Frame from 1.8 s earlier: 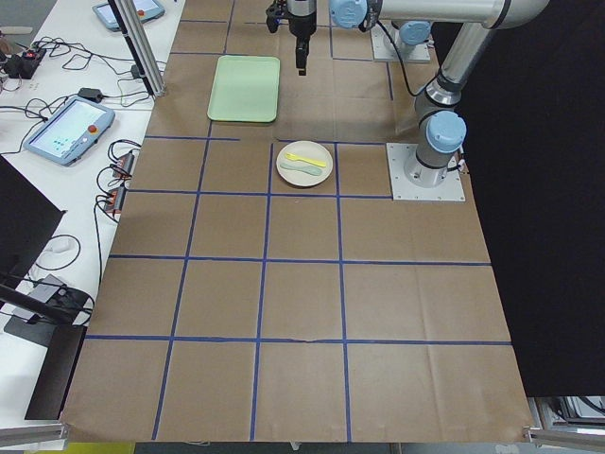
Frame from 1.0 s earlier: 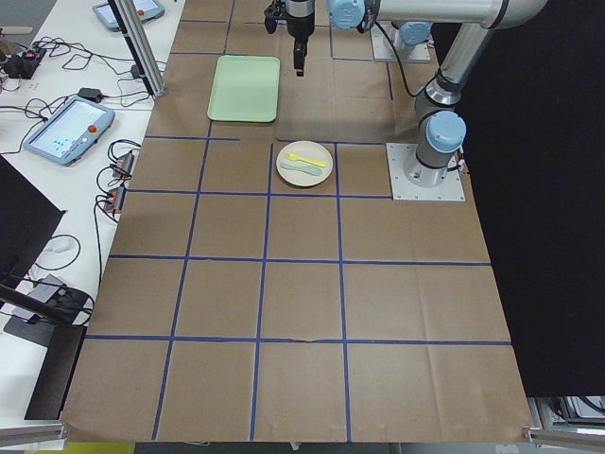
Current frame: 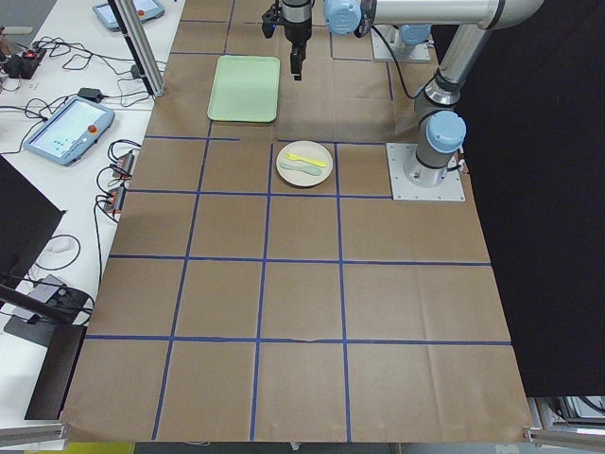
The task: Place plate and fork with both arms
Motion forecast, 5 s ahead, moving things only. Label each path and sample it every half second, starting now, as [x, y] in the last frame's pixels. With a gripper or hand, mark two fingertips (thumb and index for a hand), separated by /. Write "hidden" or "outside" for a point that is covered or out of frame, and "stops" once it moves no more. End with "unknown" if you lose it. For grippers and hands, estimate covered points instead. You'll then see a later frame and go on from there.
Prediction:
robot's left gripper: [298, 81]/[302, 61] [297, 85]/[301, 67] [297, 97]/[301, 78] [307, 128]/[311, 107] [313, 172]/[317, 150] [310, 189]/[315, 167] [305, 192]/[310, 172] [304, 192]/[308, 175] [305, 192]/[306, 177] [305, 192]/[306, 179] [306, 189]/[306, 182]

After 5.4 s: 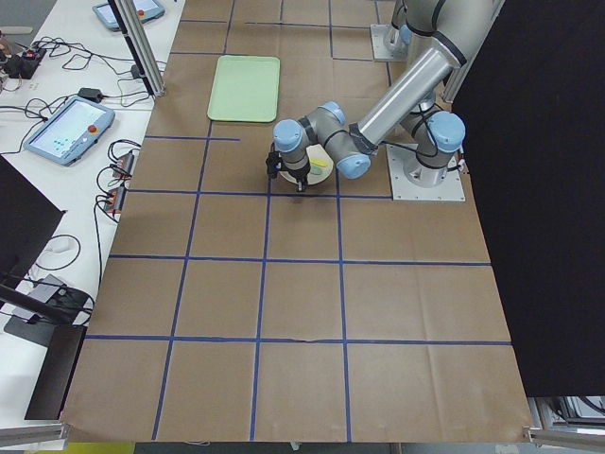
round cream plate: [305, 163] [304, 155] [301, 147] [283, 127] [266, 109] [253, 97] [240, 86] stops
yellow plastic fork: [307, 159] [306, 152] [303, 144] [285, 124] [270, 108] hidden hidden hidden hidden [245, 84] [245, 84]
pale green spoon: [302, 167] [301, 160] [298, 152] [281, 132] [266, 115] hidden hidden hidden hidden [240, 91] [240, 91]
human hand: [9, 53]/[16, 55] [9, 53]/[16, 55] [9, 53]/[16, 55] [9, 53]/[16, 55] [9, 53]/[16, 55] [9, 52]/[16, 53] [9, 51]/[15, 52] [11, 45]/[17, 42] [13, 39]/[19, 32] [15, 33]/[21, 21] [21, 29]/[29, 16]
robot's left gripper: [305, 186]/[305, 185] [303, 183]/[303, 182] [301, 167]/[301, 166] [290, 142]/[290, 141] [267, 128]/[267, 128] [252, 110]/[252, 110] [245, 102]/[244, 101] [241, 103]/[241, 102] [243, 105]/[242, 102] [247, 107]/[247, 89] [263, 89]/[265, 71]

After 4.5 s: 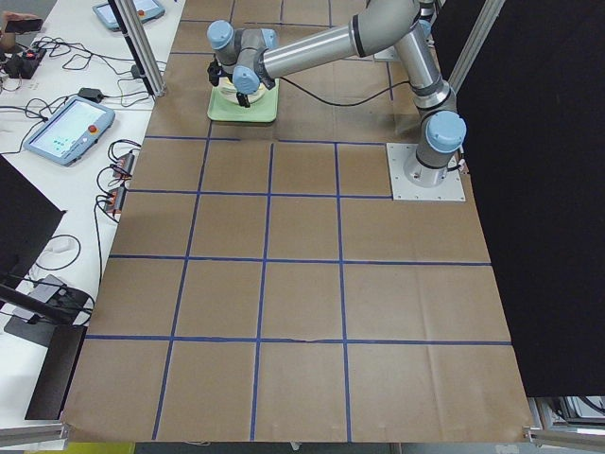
black smartphone: [25, 26] [33, 24] [41, 23] [45, 23] stops
human hand: [15, 32]/[21, 21] [21, 28]/[30, 16] [27, 24]/[39, 11] [24, 30]/[37, 18] [15, 44]/[25, 37] [12, 51]/[20, 47] [12, 54]/[21, 51] stops
robot's left gripper: [248, 107]/[248, 88] [264, 88]/[266, 70] [287, 72]/[291, 54] [303, 77]/[307, 59] [304, 82]/[306, 64] stops
robot's right gripper: outside outside outside [255, 20]/[259, 7] [244, 48]/[247, 35] [240, 62]/[242, 52] [239, 73]/[241, 65] [240, 80]/[241, 74] [242, 85]/[243, 78] [245, 88]/[246, 82] [245, 88]/[245, 83]

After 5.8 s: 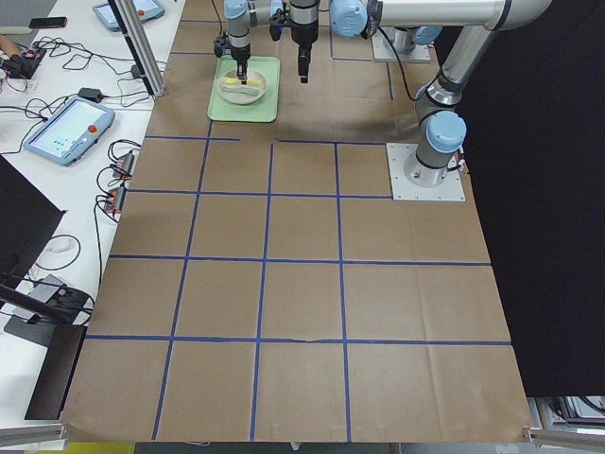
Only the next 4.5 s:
yellow plastic fork: [242, 81] [245, 70] [246, 67] stops
robot's right gripper: [243, 84]/[243, 81] [246, 74]/[247, 71] [252, 59]/[252, 57] [248, 67]/[249, 64] [247, 68]/[248, 65] [246, 61]/[248, 49] [262, 29]/[263, 16] outside outside outside

